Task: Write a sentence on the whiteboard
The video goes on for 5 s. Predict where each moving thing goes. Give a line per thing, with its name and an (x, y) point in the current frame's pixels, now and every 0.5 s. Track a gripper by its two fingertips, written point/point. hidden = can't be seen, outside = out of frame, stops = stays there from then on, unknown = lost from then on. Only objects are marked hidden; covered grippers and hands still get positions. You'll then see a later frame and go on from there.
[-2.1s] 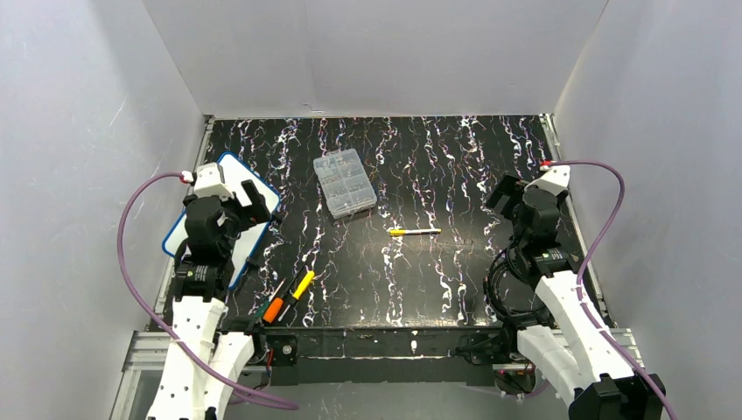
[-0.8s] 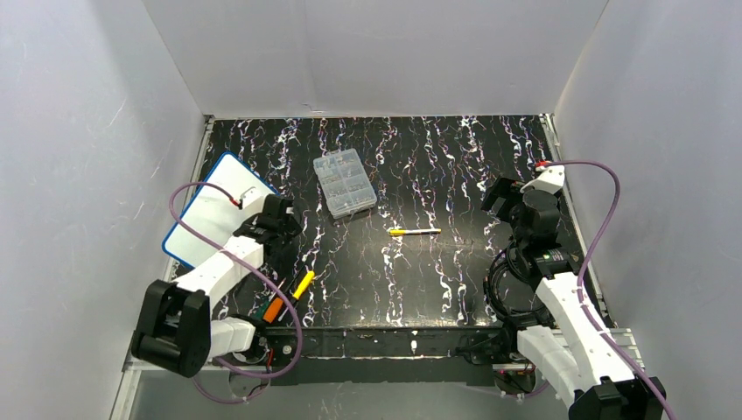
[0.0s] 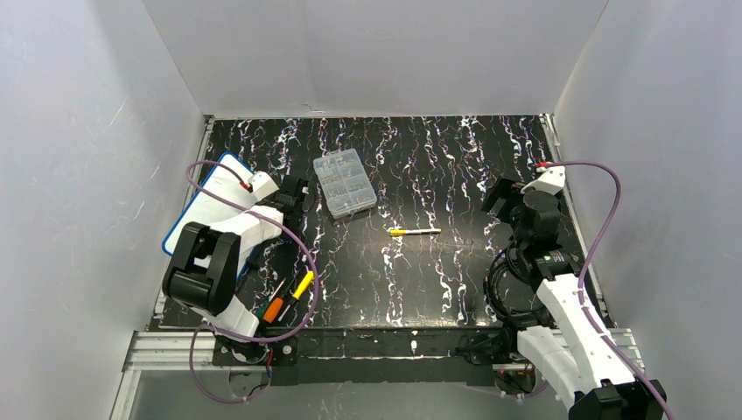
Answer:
blue-framed whiteboard: (223, 219) (223, 219) (222, 219) (219, 217) (229, 217) (264, 213) (295, 212) (307, 213) stops
robot's left gripper: (275, 222)/(285, 213) (272, 221)/(280, 214) (274, 218)/(277, 215) (274, 221)/(277, 219) (285, 234)/(289, 232) (317, 240)/(321, 239) (348, 240)/(352, 239) (358, 239)/(368, 236) (362, 247)/(394, 247) (358, 206)/(388, 223) (349, 212)/(377, 233)
robot's right gripper: (490, 189)/(523, 198) (489, 190)/(522, 199) (489, 188)/(522, 197) (489, 188)/(522, 197) (491, 186)/(524, 196) (492, 186)/(524, 196) (491, 186)/(524, 196) (476, 192)/(507, 199) (442, 221)/(464, 226) (422, 234)/(440, 244) (421, 220)/(438, 230)

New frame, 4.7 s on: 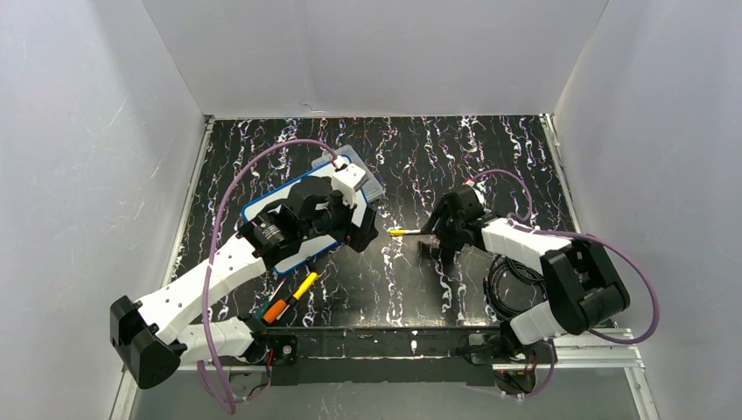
white marker: (417, 232) (415, 225) (418, 227) (414, 229) (396, 214) (384, 203) (386, 208) (392, 234) (396, 253) (398, 257) (403, 253)
yellow marker cap: (397, 232) (397, 233) (410, 243) (412, 248) (395, 234) (382, 224) (377, 229) (376, 254) (378, 271) (379, 276) (382, 269)
robot's left gripper: (349, 212)/(378, 232) (350, 210)/(378, 231) (349, 212)/(378, 232) (349, 213)/(378, 232) (367, 224)/(393, 240) (390, 238)/(396, 241) (379, 242)/(381, 244) (376, 267)/(377, 270) (379, 285)/(379, 287) stops
robot's right gripper: (423, 230)/(440, 241) (419, 212)/(432, 219) (417, 212)/(425, 214) (418, 216)/(418, 216) (399, 192)/(399, 192) (384, 184)/(384, 184) (389, 186)/(408, 190) (398, 211)/(418, 202) (390, 246)/(397, 241) (393, 263)/(395, 261) (395, 259)/(396, 258)

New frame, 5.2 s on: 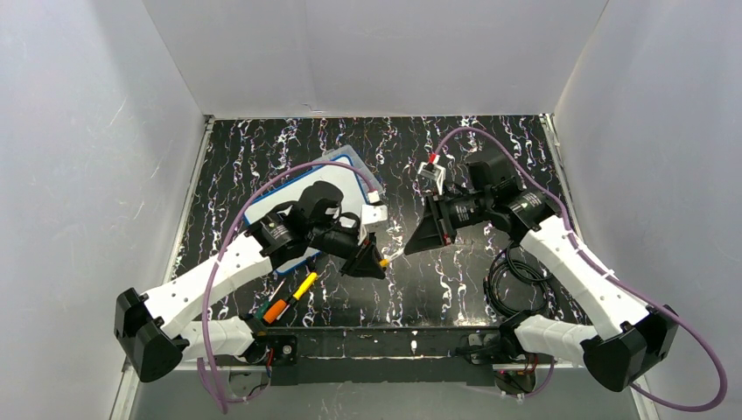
white marker: (406, 248) (415, 241) (427, 228) (437, 216) (441, 212) (440, 211) (427, 212) (367, 224) (316, 225) (288, 223) (281, 221)
robot's left gripper: (385, 274)/(385, 277) (374, 277)/(374, 280) (371, 266)/(373, 268) (375, 275)/(378, 277) (372, 271)/(385, 278) (354, 234)/(375, 245) (278, 195)/(305, 195) (239, 210)/(267, 197) (239, 216)/(255, 208) (244, 216)/(250, 213) (245, 216)/(248, 214)
robot's right gripper: (405, 249)/(405, 248) (417, 239)/(418, 238) (425, 228)/(427, 227) (439, 214)/(441, 214) (442, 212)/(444, 211) (442, 210)/(444, 209) (431, 211)/(433, 210) (363, 234)/(365, 232) (309, 223)/(311, 221) (284, 224)/(286, 222) (278, 221)/(280, 219)

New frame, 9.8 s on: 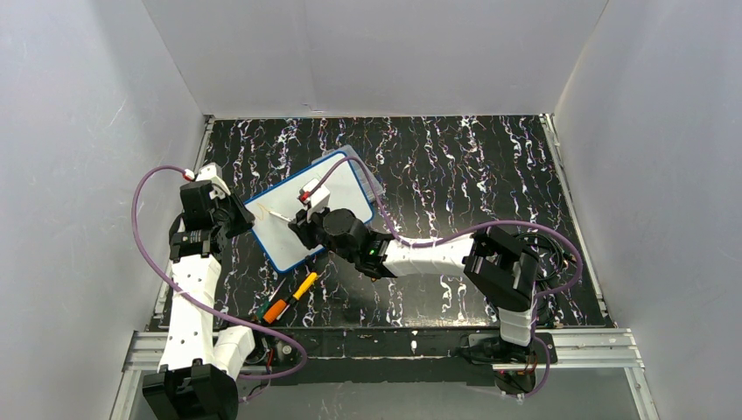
blue-framed whiteboard: (308, 213) (308, 213) (308, 213) (308, 213) (308, 213) (308, 213) (311, 213) (314, 211) (318, 210) (326, 212) (331, 212)
white marker: (290, 222) (291, 223) (292, 223) (291, 216) (291, 214) (292, 212) (312, 207) (326, 210) (337, 205) (344, 204) (348, 203)
yellow-handled screwdriver: (299, 292) (299, 292) (299, 292) (299, 292) (299, 292) (299, 292) (299, 292) (299, 292) (302, 294) (309, 301) (312, 304)
robot's left gripper: (247, 217)/(252, 215) (246, 217)/(252, 215) (246, 217)/(252, 215) (246, 217)/(252, 215) (246, 217)/(252, 215) (235, 218)/(255, 208) (248, 202)/(263, 197) (265, 195)/(272, 194) (273, 197)/(277, 197) (284, 207)/(285, 207) (293, 212)/(294, 213)
robot's right gripper: (291, 222)/(293, 220) (292, 224)/(294, 222) (293, 224)/(295, 222) (292, 217)/(294, 215) (288, 211)/(290, 210) (291, 214)/(294, 212) (315, 208)/(318, 206) (330, 214)/(332, 212) (342, 210)/(345, 208) (347, 208)/(350, 206) (353, 207)/(355, 205)

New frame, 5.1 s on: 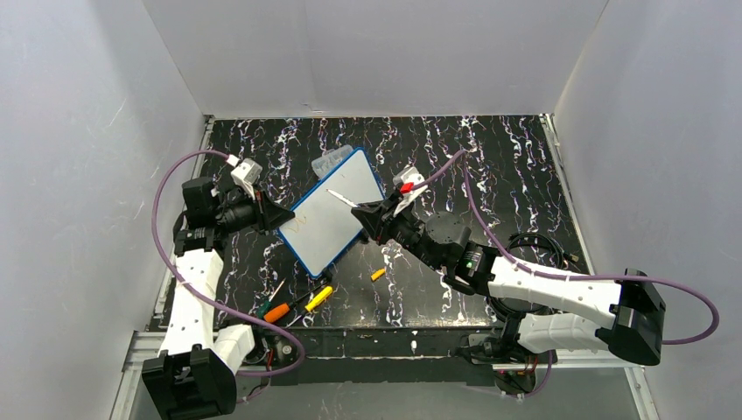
blue-framed whiteboard: (332, 212) (340, 215) (348, 212) (345, 216) (336, 223) (334, 224) (333, 224) (333, 229) (331, 239) stops
white marker: (349, 203) (354, 200) (355, 203) (355, 204) (354, 207) (358, 206) (368, 201) (384, 208) (373, 219) (354, 234) (334, 245)
robot's left gripper: (294, 212)/(295, 213) (301, 212)/(302, 213) (314, 208)/(314, 209) (302, 212)/(303, 212) (298, 220)/(299, 221) (294, 213)/(304, 216) (308, 197)/(317, 199) (322, 207)/(323, 207) (318, 217)/(319, 218) stops
robot's right gripper: (353, 207)/(356, 205) (357, 204)/(359, 202) (359, 207)/(362, 205) (360, 207)/(362, 205) (357, 211)/(359, 209) (358, 211)/(360, 209) (374, 207)/(377, 206) (387, 213)/(390, 211) (377, 222)/(379, 221) (360, 237)/(362, 235) (336, 248)/(337, 245)

